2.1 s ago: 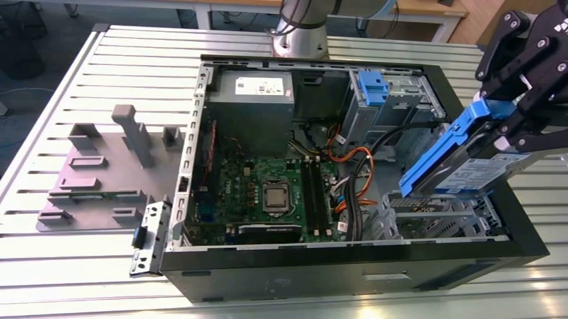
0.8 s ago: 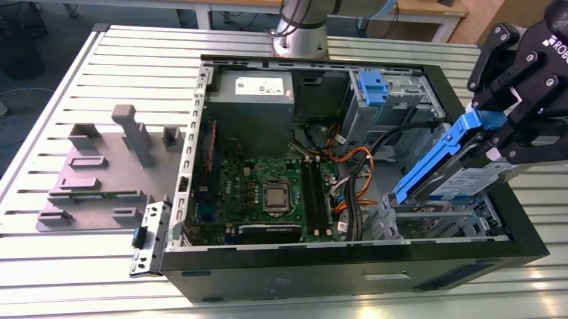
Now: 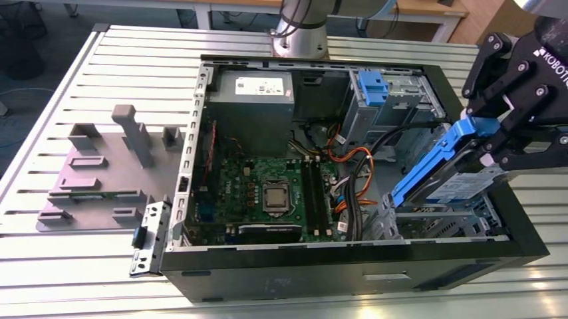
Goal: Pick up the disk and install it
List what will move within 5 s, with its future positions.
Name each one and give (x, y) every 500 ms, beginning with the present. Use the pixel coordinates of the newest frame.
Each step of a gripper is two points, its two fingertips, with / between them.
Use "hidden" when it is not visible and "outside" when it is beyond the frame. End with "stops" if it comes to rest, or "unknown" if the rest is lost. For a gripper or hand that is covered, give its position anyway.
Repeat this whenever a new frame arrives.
hard disk in blue caddy: (448, 174) (445, 176) (443, 179) (441, 181) (440, 182) (438, 184) (437, 184) stops
gripper: (462, 142)/(473, 163) (459, 145)/(470, 167) (457, 148)/(467, 169) (455, 151)/(465, 172) (452, 153)/(462, 175) (451, 155)/(461, 176) (449, 157)/(459, 178) (448, 159)/(458, 180) stops

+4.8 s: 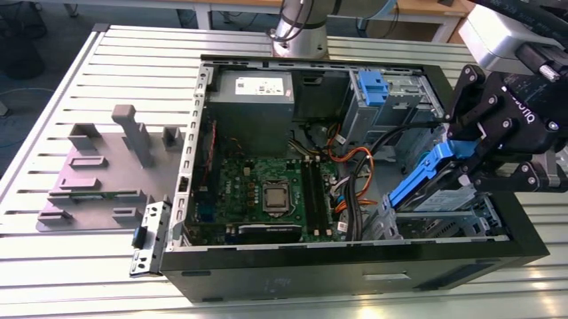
hard disk in blue caddy: (434, 187) (434, 187) (431, 193) (423, 208) (420, 214) stops
gripper: (446, 162)/(455, 183) (446, 162)/(455, 183) (446, 161)/(455, 183) (445, 159)/(457, 185) (445, 160)/(456, 185) (449, 169)/(452, 176) (450, 172)/(450, 172) stops

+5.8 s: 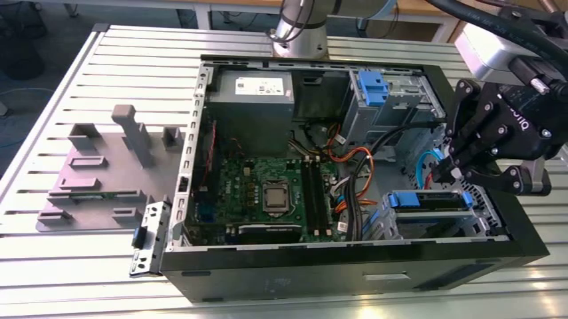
gripper: (449, 176)/(449, 176) (449, 176)/(449, 177) (449, 176)/(449, 177) (454, 177)/(454, 177) (457, 177)/(457, 177) (457, 177)/(457, 177) (459, 177)/(459, 178) (461, 177)/(461, 178) (463, 177)/(464, 178) (466, 178)/(466, 178) (469, 178)/(469, 178)

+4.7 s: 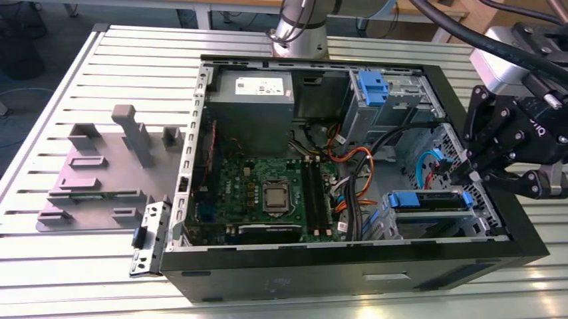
gripper: (467, 178)/(467, 178) (470, 178)/(470, 179) (473, 179)/(473, 179) (475, 179)/(475, 180) (478, 180)/(478, 180) (480, 180)/(480, 181) (483, 180)/(483, 181) stops

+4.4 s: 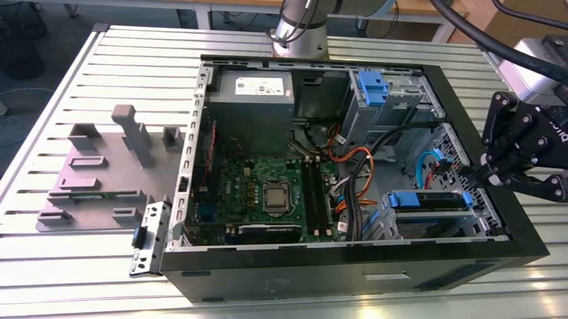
gripper: (486, 180)/(486, 181) (487, 180)/(487, 181) (487, 180)/(487, 181) (487, 180)/(487, 181) (485, 176)/(490, 185) (482, 169)/(494, 192) (481, 168)/(493, 190) (480, 166)/(492, 188) stops

